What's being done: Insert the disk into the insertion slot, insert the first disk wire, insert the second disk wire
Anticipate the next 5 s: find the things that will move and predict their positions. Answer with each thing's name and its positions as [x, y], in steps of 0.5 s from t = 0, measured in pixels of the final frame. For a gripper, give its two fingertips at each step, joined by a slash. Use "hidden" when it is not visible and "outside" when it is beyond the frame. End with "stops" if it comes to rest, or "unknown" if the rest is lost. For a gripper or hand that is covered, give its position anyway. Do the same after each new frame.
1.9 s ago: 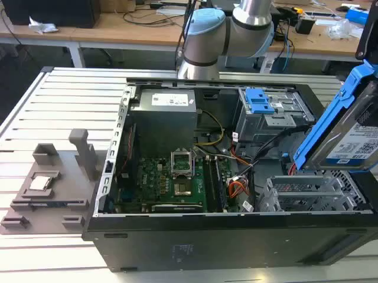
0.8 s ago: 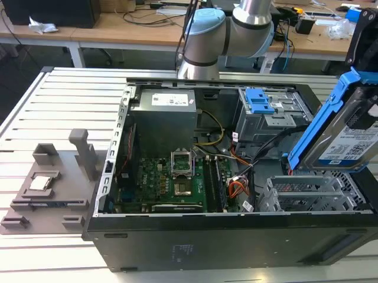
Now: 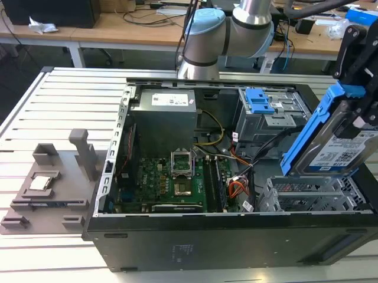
hard disk in blue caddy: [342, 135] [338, 142] [334, 148] [331, 152] [328, 156] [325, 161] [321, 165] [317, 170] [305, 186] [293, 201] [293, 201]
gripper: [334, 117]/[344, 131] [329, 125]/[339, 139] [327, 131]/[335, 145] [323, 134]/[332, 149] [319, 140]/[327, 154] [316, 145]/[324, 159] [314, 148]/[322, 162] [312, 151]/[319, 166] [310, 154]/[317, 169] [309, 152]/[318, 171] [312, 160]/[314, 164]

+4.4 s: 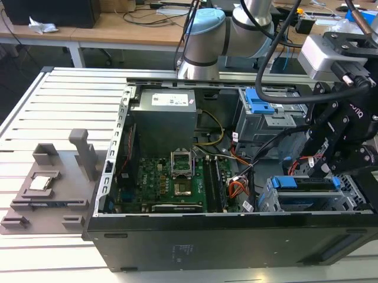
gripper: [309, 152]/[318, 171] [311, 158]/[315, 165] [313, 161]/[313, 162] [313, 162]/[313, 162] [319, 162]/[319, 163] [324, 162]/[324, 162] [326, 155]/[327, 155] [325, 149]/[325, 150] stops

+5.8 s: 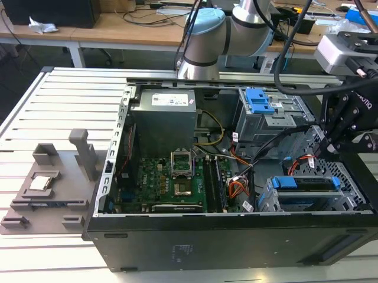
gripper: [323, 151]/[323, 152] [328, 150]/[329, 150] [331, 148]/[331, 149] [332, 150]/[332, 150] [336, 149]/[336, 150] [335, 148]/[337, 151] [330, 146]/[340, 157] [330, 148]/[340, 160] [330, 149]/[340, 160] [334, 154]/[337, 157] [334, 154]/[337, 157]

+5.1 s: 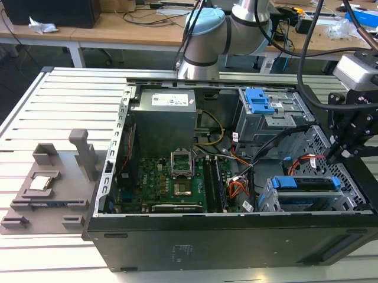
red and black power wire: [307, 158] [306, 160] [305, 163] [304, 165] [303, 167] stops
gripper: [334, 154]/[337, 157] [324, 154]/[327, 157] [318, 157]/[321, 160] [322, 167]/[324, 170] [320, 169]/[322, 172] [320, 170]/[322, 174] [320, 171]/[322, 174] [319, 173]/[321, 176] [318, 173]/[321, 177] [322, 165]/[327, 171] [326, 162]/[326, 162]

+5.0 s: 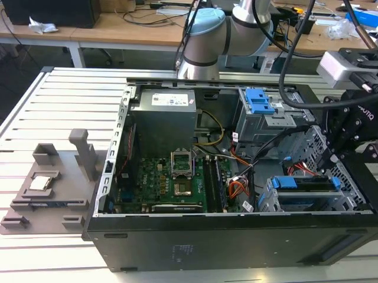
gripper: [326, 162]/[326, 162] [326, 162]/[326, 162] [326, 162]/[326, 162] [321, 157]/[327, 167] [305, 152]/[310, 162] [292, 153]/[297, 162] [284, 150]/[289, 159] [284, 155]/[289, 163] [285, 159]/[291, 166] [288, 160]/[294, 167] [290, 162]/[292, 165]

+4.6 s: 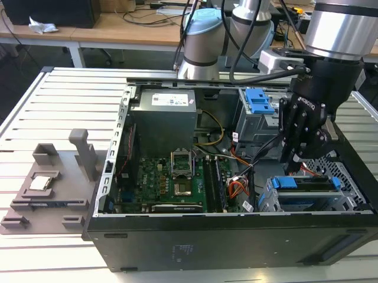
blue data wire with black plug: [287, 163] [288, 164] [290, 166] [294, 168] [299, 172] [302, 174] [304, 176] stops
gripper: [288, 160]/[294, 167] [291, 163]/[292, 164] [291, 163]/[292, 164] [296, 163]/[297, 165] [302, 168]/[303, 170] [305, 173]/[306, 175] [307, 169]/[308, 171] [306, 171]/[308, 173] [307, 172]/[309, 175] [305, 168]/[307, 171] [307, 171]/[309, 174]

